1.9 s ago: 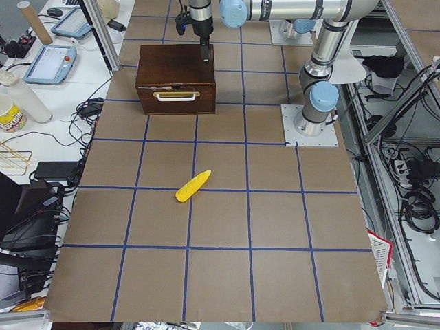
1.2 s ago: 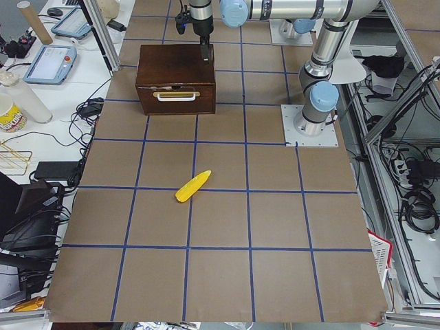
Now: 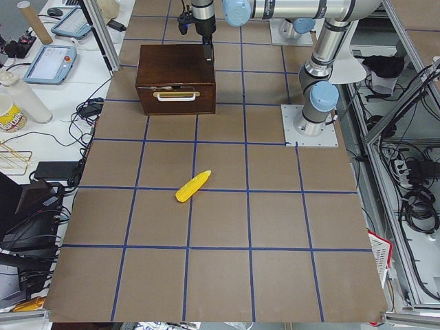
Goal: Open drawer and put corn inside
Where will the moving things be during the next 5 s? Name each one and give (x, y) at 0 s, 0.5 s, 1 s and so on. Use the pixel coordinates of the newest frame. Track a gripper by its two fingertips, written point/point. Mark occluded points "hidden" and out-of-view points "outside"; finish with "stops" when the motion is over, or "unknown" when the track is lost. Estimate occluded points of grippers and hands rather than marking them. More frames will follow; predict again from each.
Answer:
robot's left gripper: (210, 64)/(210, 51) (208, 66)/(208, 52) (197, 82)/(196, 66) (186, 102)/(187, 85) (176, 112)/(177, 94) (174, 114)/(175, 95) (174, 115)/(175, 97) (175, 115)/(175, 97) (177, 117)/(178, 99) (177, 119)/(177, 101) (175, 120)/(176, 102)

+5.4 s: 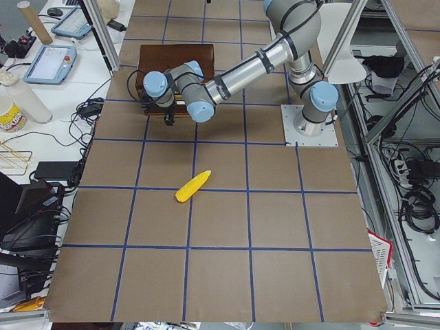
wooden drawer with white handle: (176, 96) (176, 97) (175, 99) (175, 100) (175, 101) (175, 102) stops
robot's left gripper: (173, 121)/(174, 103) (171, 124)/(173, 106) (170, 126)/(172, 107) (170, 128)/(172, 110) (169, 130)/(172, 112) (167, 133)/(170, 114) (165, 134)/(169, 115) (165, 136)/(169, 117) (165, 137)/(169, 119) stops

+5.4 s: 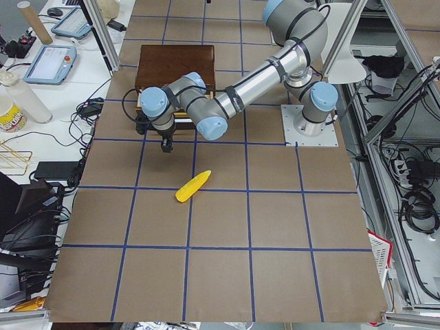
yellow corn cob: (192, 186) (192, 186) (192, 186) (192, 186) (192, 187) (192, 188) (190, 185) (180, 168) (170, 151) (164, 131) (164, 105)
robot's left gripper: (170, 148)/(173, 128) (182, 167)/(176, 147) (186, 180)/(178, 161) (194, 188)/(185, 172) (200, 193)/(190, 178) (201, 196)/(190, 182) (194, 192)/(189, 185) (186, 189)/(182, 182) (168, 164)/(167, 159) (162, 128)/(161, 123) (161, 100)/(161, 95)

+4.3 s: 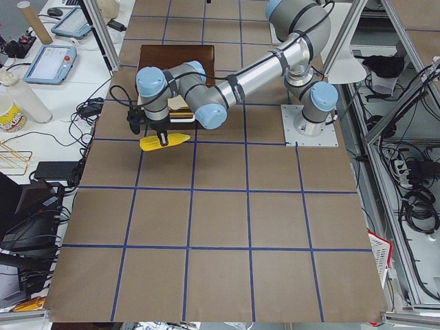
yellow corn cob: (164, 142) (164, 116) (164, 92) (167, 96) (169, 101) (172, 105) stops
robot's left gripper: (165, 145)/(163, 140) (160, 109)/(160, 104) (165, 96)/(166, 92) (171, 101)/(172, 96) (172, 104)/(173, 97) (171, 106)/(174, 90) (174, 99)/(176, 83) (173, 79)/(177, 64) (181, 64)/(183, 49) (192, 61)/(193, 47) (198, 63)/(200, 49)

